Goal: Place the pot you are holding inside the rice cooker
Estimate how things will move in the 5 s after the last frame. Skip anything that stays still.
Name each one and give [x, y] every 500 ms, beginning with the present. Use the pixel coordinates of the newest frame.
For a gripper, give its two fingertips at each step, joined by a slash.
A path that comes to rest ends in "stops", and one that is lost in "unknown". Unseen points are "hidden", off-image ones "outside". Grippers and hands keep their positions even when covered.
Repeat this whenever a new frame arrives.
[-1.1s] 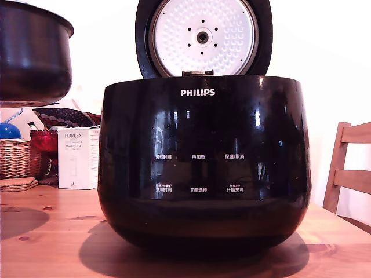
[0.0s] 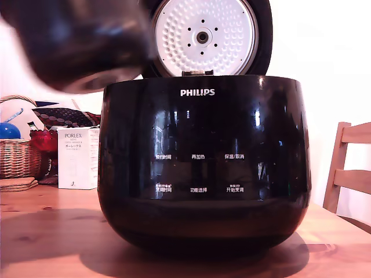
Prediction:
black inner cooking pot: [79, 31] [142, 20] [184, 25] [195, 41] [197, 60] [200, 79] [202, 95] [204, 108] [203, 120] stops
black robot gripper: outside outside outside outside outside outside [165, 77]/[172, 73] [167, 86]/[175, 81] [167, 80]/[176, 74] [163, 49]/[168, 46] [126, 48]/[128, 46]

